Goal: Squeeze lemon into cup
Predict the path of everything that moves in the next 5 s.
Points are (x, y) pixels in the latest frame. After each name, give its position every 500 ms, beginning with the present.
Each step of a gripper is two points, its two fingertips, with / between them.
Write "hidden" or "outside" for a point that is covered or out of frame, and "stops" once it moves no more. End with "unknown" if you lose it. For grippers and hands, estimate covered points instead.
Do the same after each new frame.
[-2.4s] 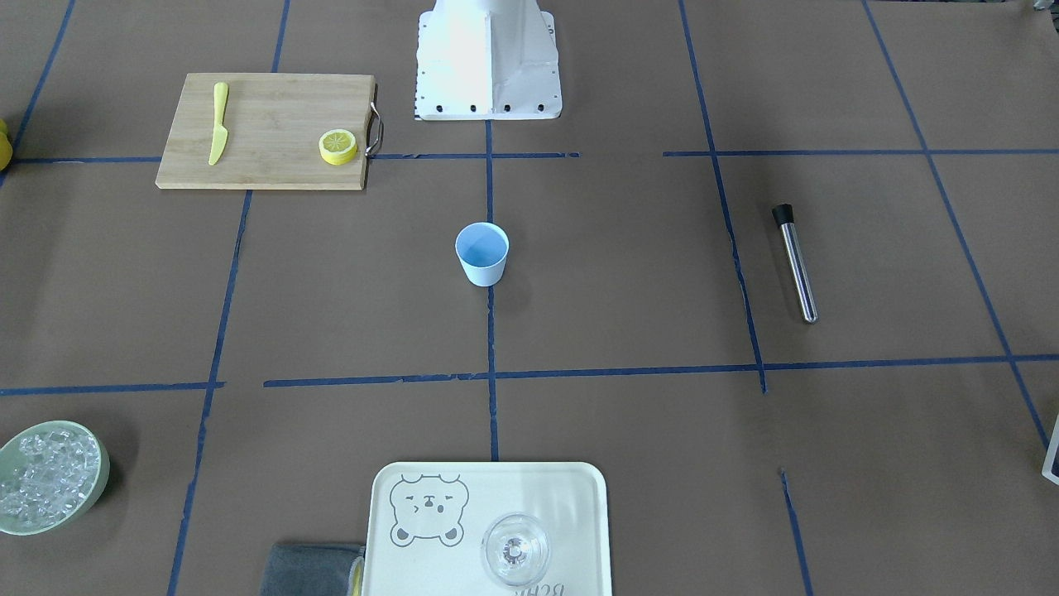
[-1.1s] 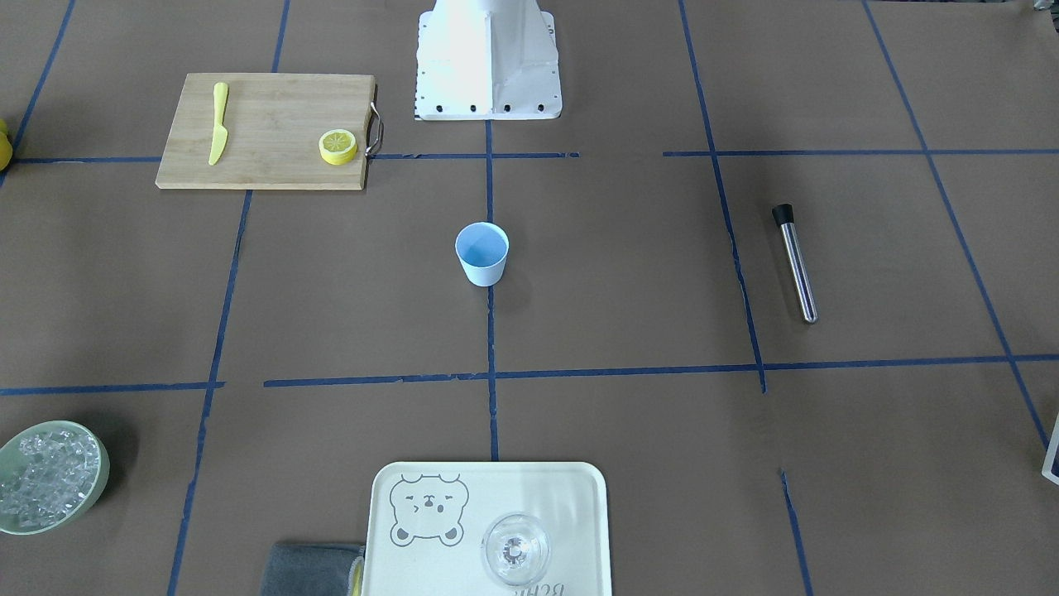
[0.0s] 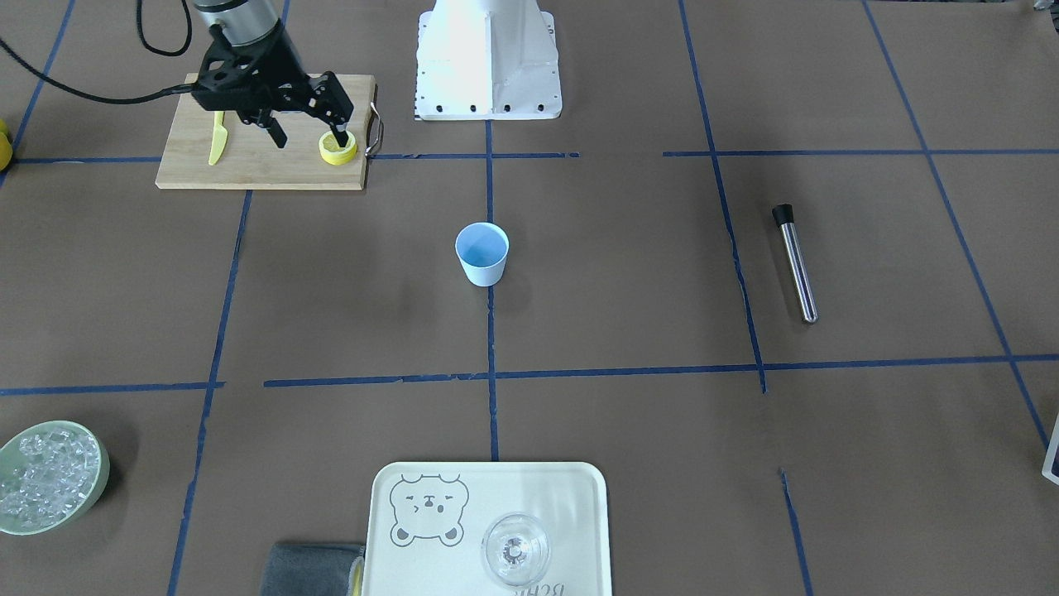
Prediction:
robot's right gripper: (342, 145)/(285, 146) (363, 142)/(310, 142) (354, 148)/(303, 149) (360, 147)/(309, 149) (362, 147)/(311, 148) (361, 149)/(310, 150) (361, 149)/(311, 150) (360, 149)/(315, 150) stops

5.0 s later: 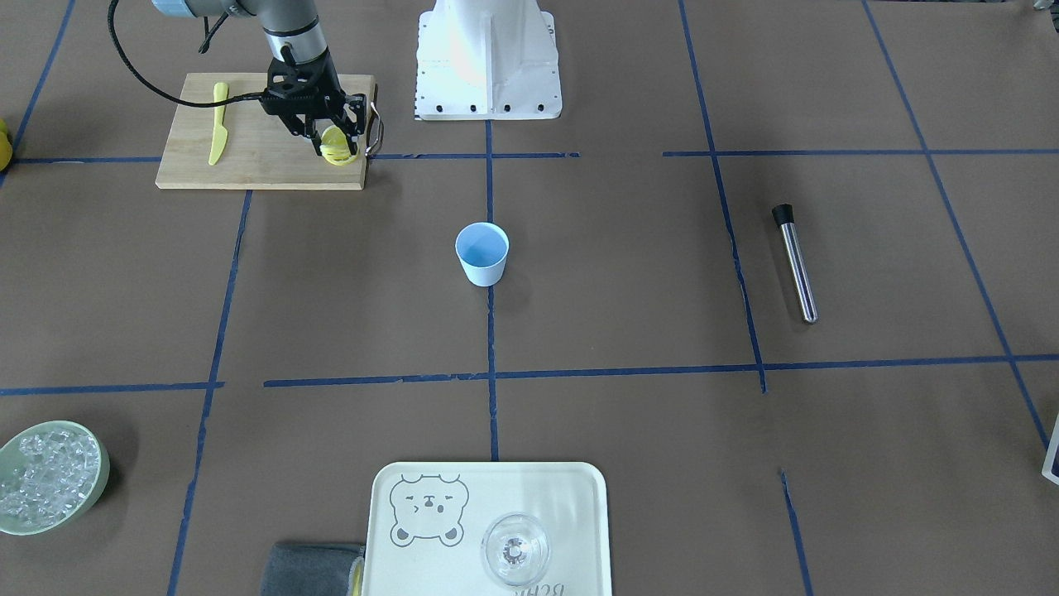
yellow lemon half: (336, 144) (328, 140) (320, 136) (319, 133) (360, 134) (405, 152) (453, 194) (494, 231) (488, 236) (483, 242) (482, 256)
robot's right gripper: (352, 153)/(322, 153) (352, 151)/(323, 152) (348, 149)/(319, 150) (332, 144)/(301, 143) (353, 140)/(319, 138) (442, 164)/(407, 162) (501, 212)/(465, 210) (514, 242)/(480, 239) (505, 248)/(471, 243) (502, 248)/(465, 243) (507, 247)/(459, 240)

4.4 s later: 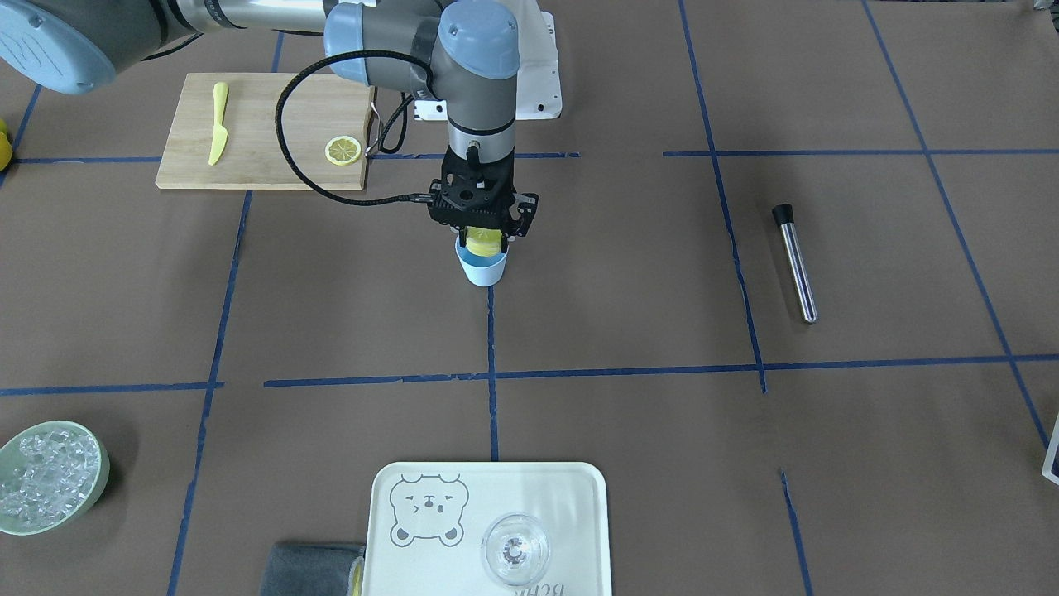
robot's left gripper: outside outside outside (1049, 254)/(984, 247) (956, 252)/(889, 246) (875, 260)/(815, 254) (842, 272)/(786, 267) (832, 279)/(779, 274) (827, 277)/(774, 274) stops
robot's right gripper: (502, 248)/(466, 243) (506, 248)/(460, 241) (503, 249)/(442, 240) (416, 251)/(349, 247) (306, 249)/(233, 252) (189, 253)/(111, 265) (91, 241)/(12, 261) (24, 246)/outside (12, 247)/outside stops

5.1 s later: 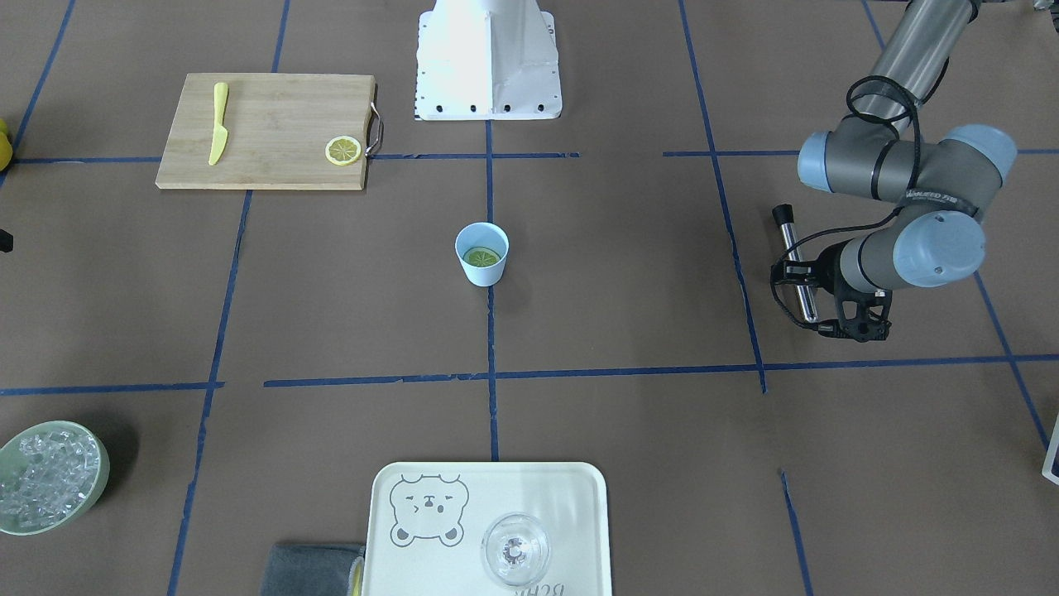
steel muddler with black tip: (796, 263) (799, 265) (774, 265) (744, 265) (715, 265) (645, 247) (576, 229) (515, 214) (506, 220) (496, 226) (493, 231)
robot's left gripper: (820, 281)/(774, 278) (807, 284)/(790, 284) (813, 289)/(795, 288) (814, 298)/(793, 297) (737, 282)/(714, 282) (612, 247)/(589, 242) (535, 219)/(512, 211) (525, 223)/(503, 216) (509, 220)/(487, 213) (506, 236)/(484, 230) (502, 240)/(481, 234)
robot's right gripper: (9, 246)/outside (7, 246)/outside (5, 247)/outside (2, 247)/outside outside outside outside outside outside outside outside

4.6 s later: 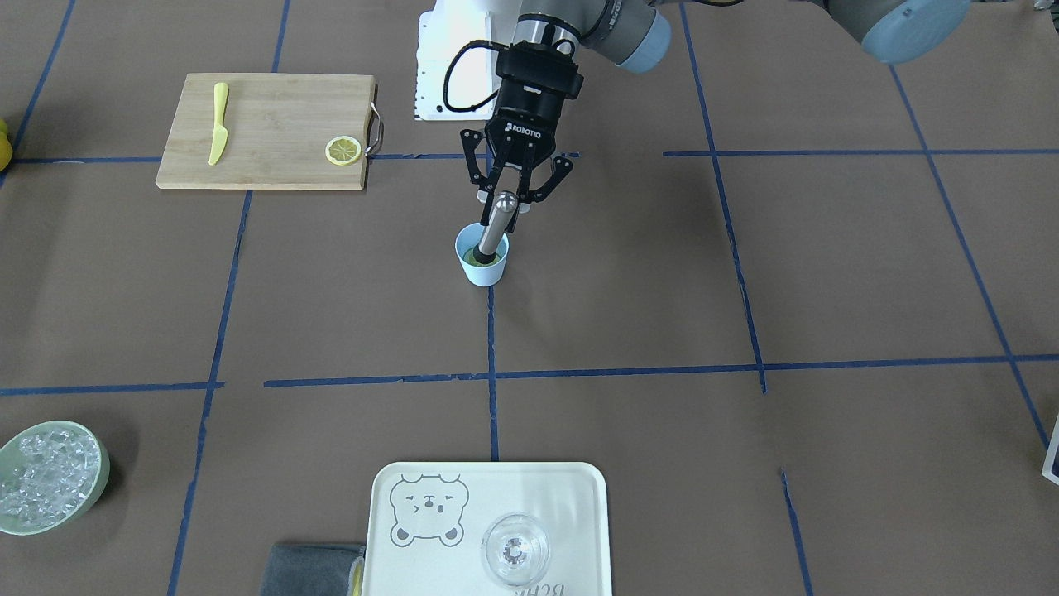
steel muddler with black tip: (495, 227) (493, 231) (490, 235) (485, 225) (495, 216) (550, 225) (604, 235) (656, 230) (703, 207) (744, 194) (776, 195)
robot's left gripper: (506, 237)/(484, 232) (502, 240)/(481, 235) (497, 247)/(478, 241) (495, 244)/(476, 238) (490, 218)/(468, 210) (511, 219)/(488, 209) (590, 251)/(567, 243) (672, 246)/(650, 241) (730, 224)/(709, 223) (746, 203)/(726, 205) (787, 211)/(767, 211)

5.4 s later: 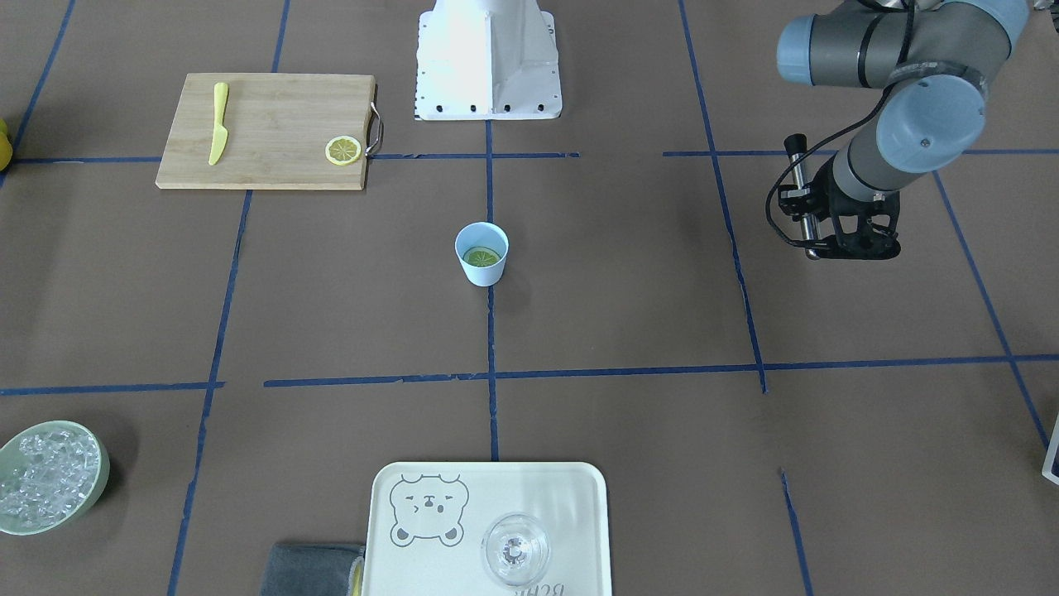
steel muddler with black tip: (804, 195) (817, 207) (824, 221) (830, 234) (836, 248) (831, 252) stops
robot's left gripper: (814, 217)/(796, 216) (828, 228)/(810, 228) (841, 249)/(824, 250) (847, 260)/(829, 260) (846, 265)/(829, 266) (862, 267)/(816, 268) (886, 284)/(827, 286) (969, 308)/(903, 309) outside/(1025, 287) outside outside

